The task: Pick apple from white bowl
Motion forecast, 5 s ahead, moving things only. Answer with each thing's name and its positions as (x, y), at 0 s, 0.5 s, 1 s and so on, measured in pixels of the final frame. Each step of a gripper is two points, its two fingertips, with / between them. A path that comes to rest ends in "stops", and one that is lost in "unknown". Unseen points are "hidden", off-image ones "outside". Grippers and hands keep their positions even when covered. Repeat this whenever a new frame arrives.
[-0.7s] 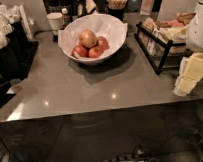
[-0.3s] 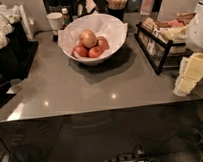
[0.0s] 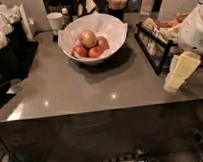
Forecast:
white gripper with yellow fingers: (169, 89)/(181, 39) (139, 63)/(145, 18) (130, 47)/(135, 3) (125, 45)/(130, 1) (108, 42)/(111, 1) (91, 37)/(93, 3) (85, 39)/(86, 9) (84, 45)/(84, 17) (85, 49)/(85, 23) (85, 51)/(86, 27) (83, 50)/(84, 30)

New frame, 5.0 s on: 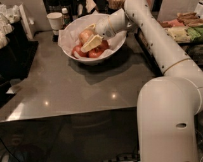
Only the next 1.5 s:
yellow-red apple: (88, 38) (87, 38) (85, 34) (89, 32)
white gripper with yellow fingers: (83, 50)/(84, 30) (83, 48)/(84, 31) (82, 44)/(82, 27) (85, 43)/(87, 24)

